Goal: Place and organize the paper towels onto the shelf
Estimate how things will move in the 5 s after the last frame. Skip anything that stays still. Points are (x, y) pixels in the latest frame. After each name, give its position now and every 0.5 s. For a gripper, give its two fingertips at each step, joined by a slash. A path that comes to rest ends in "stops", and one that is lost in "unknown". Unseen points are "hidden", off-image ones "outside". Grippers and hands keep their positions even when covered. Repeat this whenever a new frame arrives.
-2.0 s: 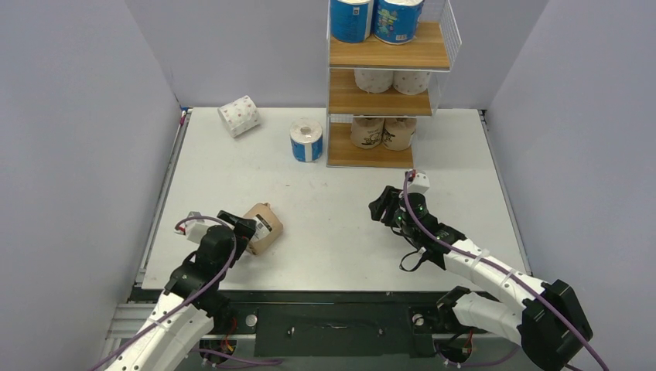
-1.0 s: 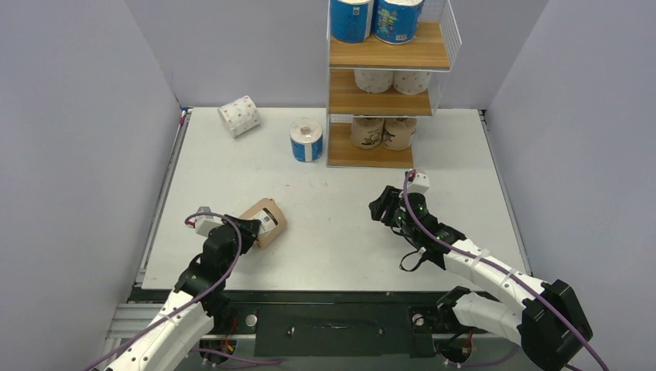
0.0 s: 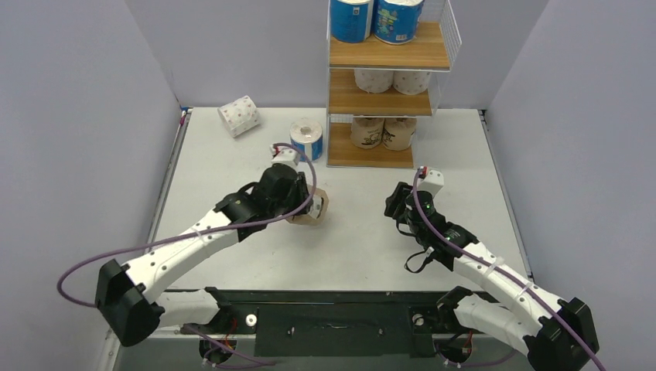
brown wrapped paper roll: (308, 206) (331, 208) (333, 215) (335, 217) (335, 217) (335, 217) (335, 217) (336, 217) (348, 196) (361, 173) (366, 154)
robot's left gripper: (303, 200)/(310, 200) (332, 202)/(339, 204) (336, 211)/(345, 216) (331, 204)/(355, 217) (282, 188)/(314, 191) (259, 209)/(288, 206) (260, 214)/(287, 209) (263, 217)/(290, 211) stops
robot's right gripper: (388, 200)/(403, 203) (396, 202)/(411, 205) (397, 202)/(413, 206) (395, 202)/(414, 207) (364, 194)/(386, 202) (342, 200)/(366, 204) (338, 206)/(361, 208) (340, 211)/(358, 212) (342, 211)/(353, 212) (374, 179)/(384, 182) (375, 154)/(383, 159)

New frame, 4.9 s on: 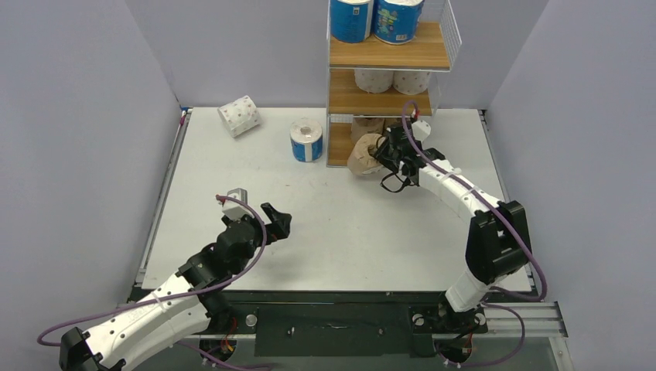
brown wrapped paper roll: (367, 155) (361, 145) (356, 140) (357, 147) (356, 149) stops
robot's right gripper: (377, 154)/(384, 160) (370, 145)/(377, 151) (365, 138)/(371, 145) (367, 152)/(373, 158) (366, 151)/(374, 159) (359, 146)/(368, 156) (351, 139)/(360, 151) (357, 147)/(366, 159) (356, 140)/(368, 153) (378, 158)/(386, 164) (378, 170)/(379, 171)

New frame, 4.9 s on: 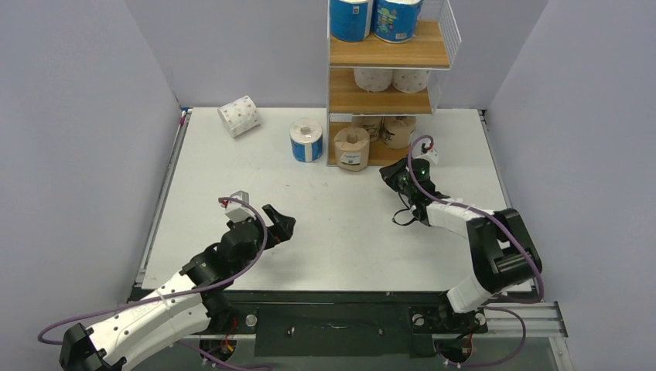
brown wrapped paper roll: (352, 149) (352, 149) (348, 143) (344, 138) stops
robot's left gripper: (268, 227)/(293, 219) (267, 229)/(292, 220) (267, 229)/(292, 220) (267, 229)/(292, 220) (266, 229)/(291, 220) (266, 229)/(291, 220) (266, 229)/(291, 220) (266, 229)/(291, 220) (265, 225)/(290, 215) (258, 195)/(279, 175) (274, 155)/(293, 136)
robot's right gripper: (380, 169)/(382, 170) (366, 156)/(367, 158) (357, 153)/(358, 154) (353, 149)/(354, 151) (351, 148)/(352, 149) (350, 150)/(351, 151) (350, 150)/(351, 151) (351, 156)/(353, 159) (367, 164)/(372, 167) (385, 189)/(411, 199) (393, 204)/(416, 214)

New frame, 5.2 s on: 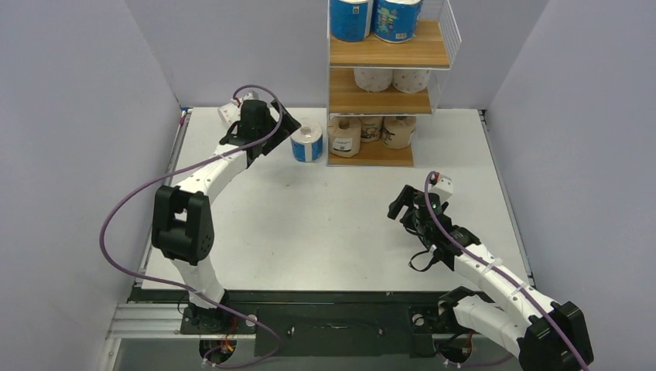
blue wrapped paper roll: (306, 140) (306, 140) (306, 140) (305, 144) (298, 161) (301, 186) (332, 203) (352, 209) (358, 207) stops
robot's left gripper: (278, 142)/(299, 125) (281, 143)/(304, 132) (283, 141)/(304, 132) (290, 140)/(302, 135) (285, 152)/(295, 148) (284, 181)/(295, 178) (318, 194)/(329, 193) (339, 200)/(351, 200) (334, 196)/(362, 197) (305, 191)/(334, 189) (284, 203)/(311, 199)
robot's right gripper: (391, 206)/(414, 215) (390, 207)/(413, 216) (390, 207)/(413, 215) (391, 206)/(414, 215) (392, 206)/(414, 214) (388, 207)/(411, 214) (378, 198)/(404, 205) (386, 197)/(411, 206) (379, 202)/(405, 210) (368, 200)/(392, 208) (362, 201)/(384, 208)

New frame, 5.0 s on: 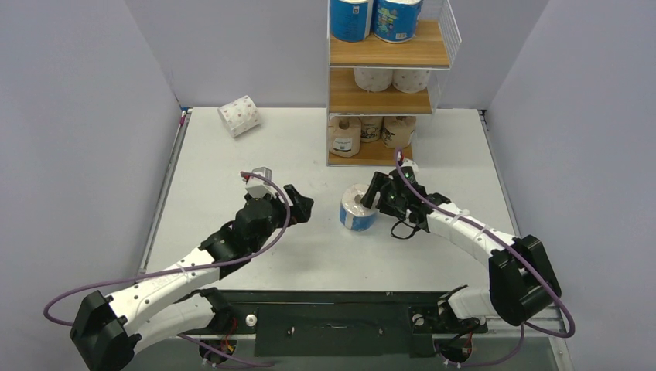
blue wrapped paper roll: (358, 207) (358, 207) (366, 199) (378, 159) (392, 116) (396, 82) (392, 58) (387, 49) (383, 47) stops
robot's left gripper: (284, 203)/(311, 199) (282, 206)/(309, 201) (276, 201)/(303, 195) (285, 172)/(313, 167) (293, 123)/(323, 122) (305, 81)/(335, 94) (335, 72)/(365, 98) (358, 64)/(387, 92) (353, 56)/(385, 80) (350, 49)/(384, 72) (353, 45)/(385, 65)
robot's right gripper: (362, 201)/(383, 208) (362, 202)/(376, 206) (371, 199)/(384, 203) (385, 151)/(399, 156) (404, 116)/(418, 124) (409, 76)/(422, 86) (406, 55)/(417, 67) (395, 46)/(406, 58) (393, 47)/(404, 58) (393, 46)/(403, 57) (394, 38)/(406, 53)

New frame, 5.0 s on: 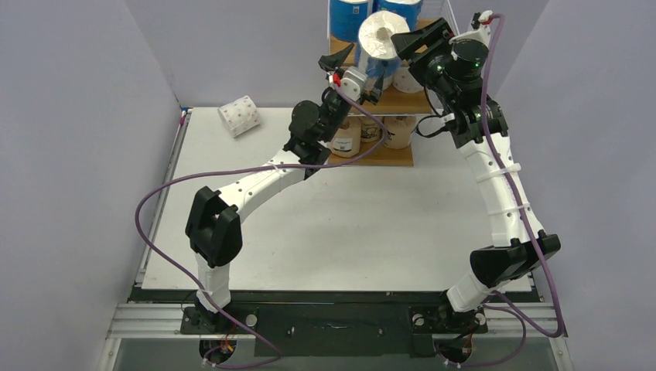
robot's left gripper: (353, 45)/(385, 64) (349, 40)/(382, 57) (343, 32)/(375, 46) (342, 32)/(377, 48) (309, 45)/(350, 61) (258, 123)/(290, 124) (227, 182)/(255, 179) (223, 194)/(251, 190) (222, 196)/(251, 191) stops
robot's right gripper: (394, 37)/(406, 53) (397, 27)/(412, 47) (414, 21)/(428, 43) (414, 26)/(428, 46) (409, 37)/(425, 54) (401, 58)/(426, 67) (383, 59)/(410, 66) (377, 60)/(404, 66) (377, 57)/(403, 64) (376, 57)/(403, 65) (389, 80)/(417, 86)

